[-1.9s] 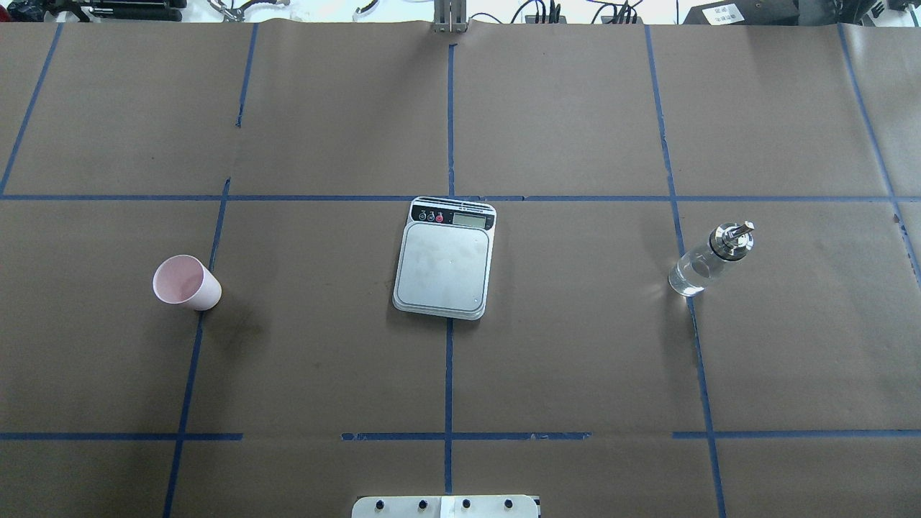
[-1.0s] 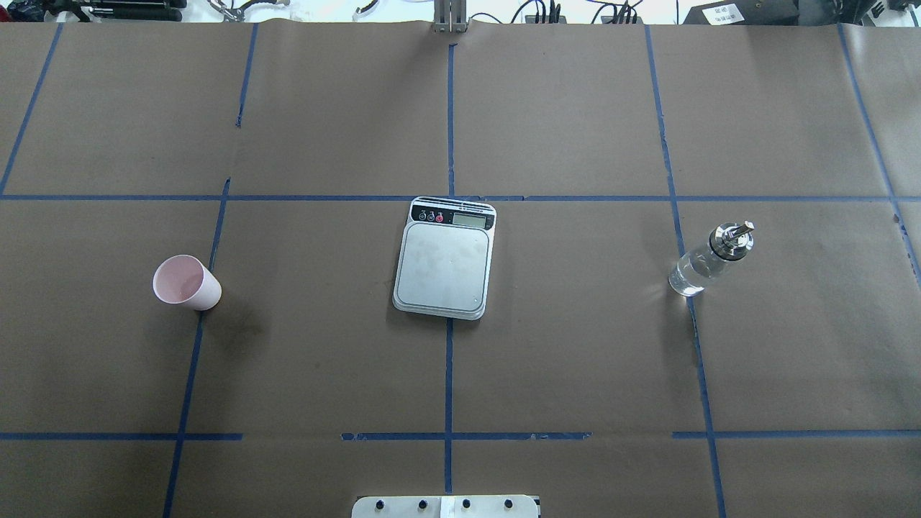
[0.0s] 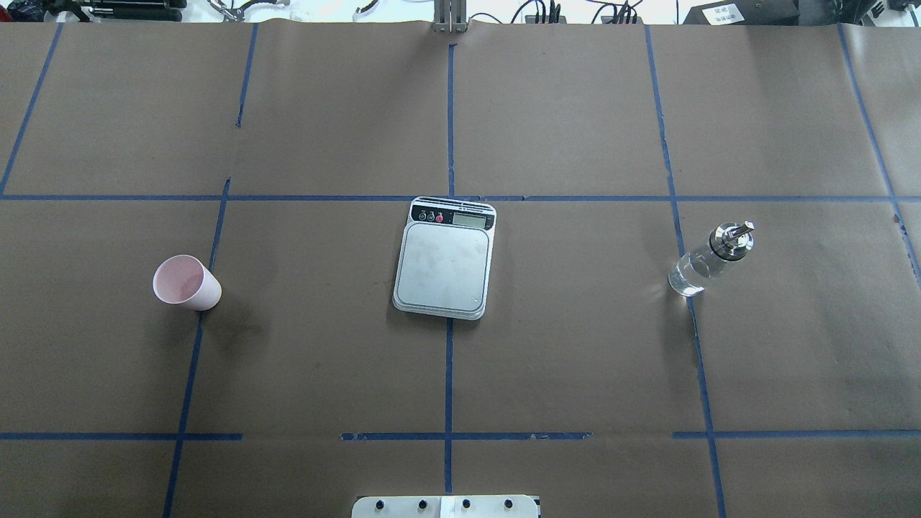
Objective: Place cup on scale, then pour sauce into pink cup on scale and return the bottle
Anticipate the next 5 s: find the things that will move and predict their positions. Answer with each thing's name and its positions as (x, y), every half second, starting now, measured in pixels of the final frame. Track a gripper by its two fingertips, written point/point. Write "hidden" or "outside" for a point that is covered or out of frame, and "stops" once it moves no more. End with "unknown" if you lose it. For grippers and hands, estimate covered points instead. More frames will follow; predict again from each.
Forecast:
pink cup: (187, 282) (187, 282) (187, 282) (187, 282) (188, 282) (216, 270) (260, 251) (364, 222) (436, 227) (445, 236) (446, 245)
robot's left gripper: outside (4, 157)/(50, 172) (111, 233)/(153, 232) (139, 276)/(171, 276) (155, 284)/(171, 285) (169, 282)/(171, 282) (226, 257)/(227, 257) (361, 220)/(363, 220) (416, 233)/(418, 233) (419, 242)/(420, 242) (421, 249)/(424, 249)

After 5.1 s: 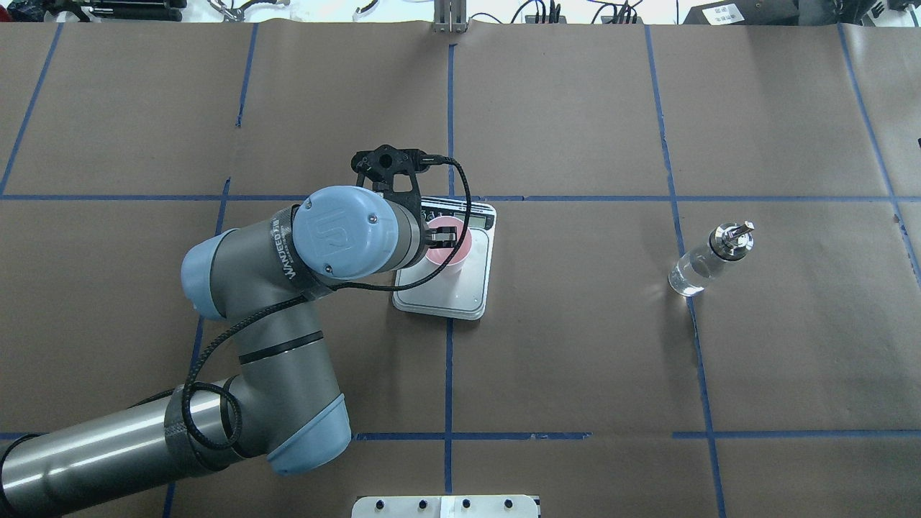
robot's left gripper: (420, 249)/(424, 249) (404, 248)/(438, 249) (318, 207)/(377, 220) (123, 108)/(179, 145) outside outside outside stops
robot's right gripper: outside outside (899, 129)/outside (808, 144)/(864, 145) (750, 174)/(813, 173) (712, 217)/(775, 214) (720, 251)/(781, 245) (708, 269)/(765, 262) (689, 275)/(743, 267) (686, 281)/(740, 271) (670, 277)/(723, 266)

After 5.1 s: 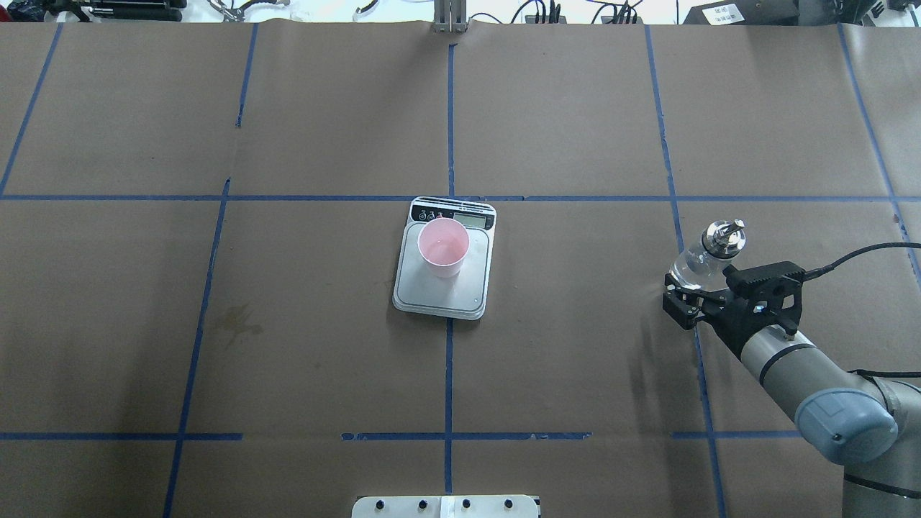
clear glass bottle with metal spout: (705, 258) (708, 258) (708, 258) (708, 258) (708, 257) (707, 254) (706, 247) (681, 228) (648, 209) (615, 195) (582, 180)
robot's right gripper: (669, 277)/(722, 265) (670, 272)/(724, 260) (674, 270)/(727, 260) (675, 267)/(729, 257) (678, 260)/(732, 250) (673, 252)/(724, 243) (679, 241)/(717, 235) (660, 219)/(698, 213) (635, 198)/(673, 191) (607, 177)/(646, 163) (566, 177)/(600, 153)

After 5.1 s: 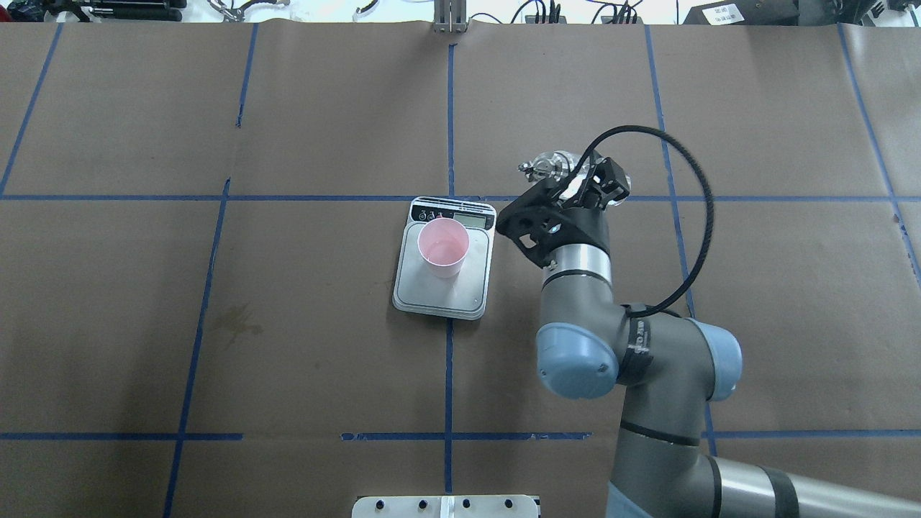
clear glass bottle with metal spout: (578, 178) (566, 190) (553, 202) (554, 197) (554, 192) (551, 189) (550, 189) stops
robot's right gripper: (561, 180)/(594, 156) (535, 207)/(556, 184) (535, 208)/(548, 186) (544, 197)/(552, 174) (544, 191)/(548, 169) (543, 189)/(545, 167) stops

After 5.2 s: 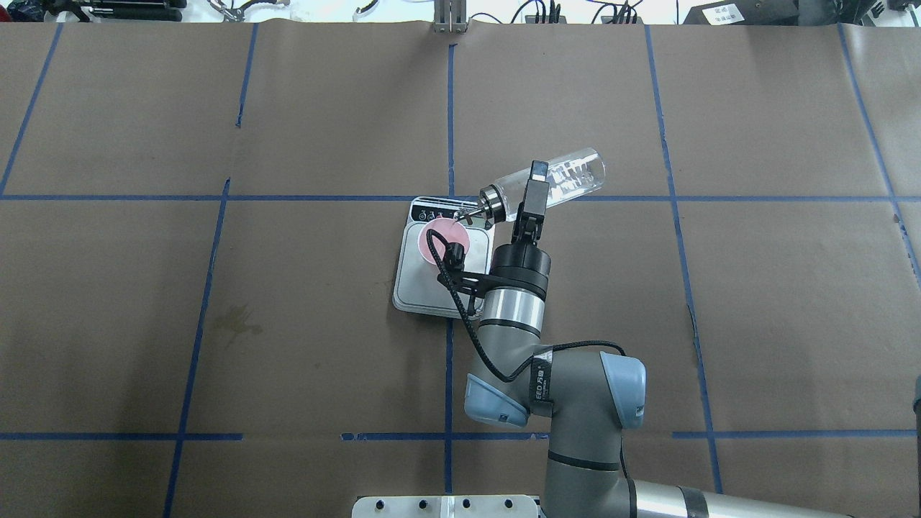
clear glass bottle with metal spout: (543, 186) (532, 190) (525, 196) (535, 201) (578, 204) (621, 207) (639, 211) (652, 218) (675, 227) (681, 236) (682, 243)
robot's right gripper: (533, 187)/(539, 164) (517, 191)/(535, 167) (506, 201)/(536, 181) (507, 193)/(547, 180) (550, 186)/(593, 178) (602, 202)/(645, 197) (615, 204)/(657, 199) (631, 210)/(673, 207) (655, 216)/(696, 217) (659, 225)/(699, 227) (658, 231)/(698, 232)

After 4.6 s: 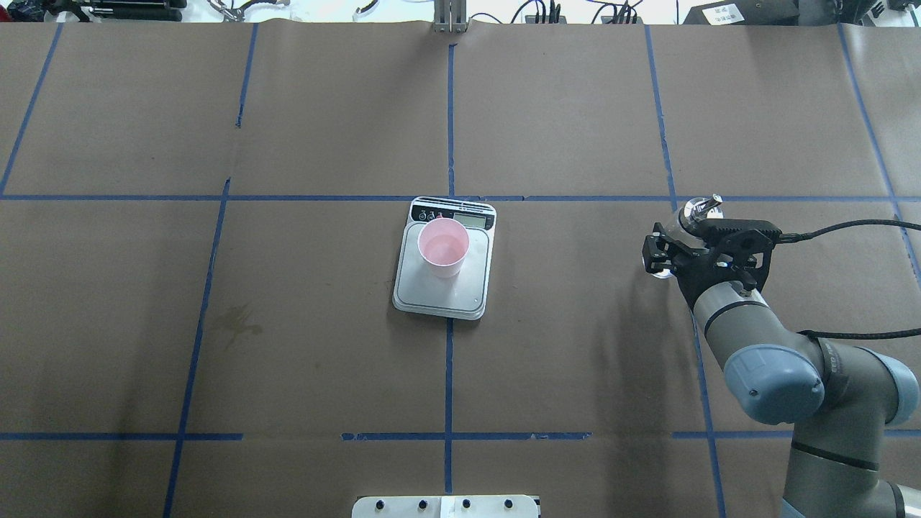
robot's right gripper: (658, 227)/(698, 229) (660, 232)/(699, 233) (664, 234)/(704, 236) (665, 235)/(705, 237) (662, 235)/(710, 238) (654, 240)/(711, 243) (650, 262)/(707, 262) (669, 286)/(727, 284) (723, 287)/(786, 282) (793, 235)/(862, 223) (900, 178)/outside

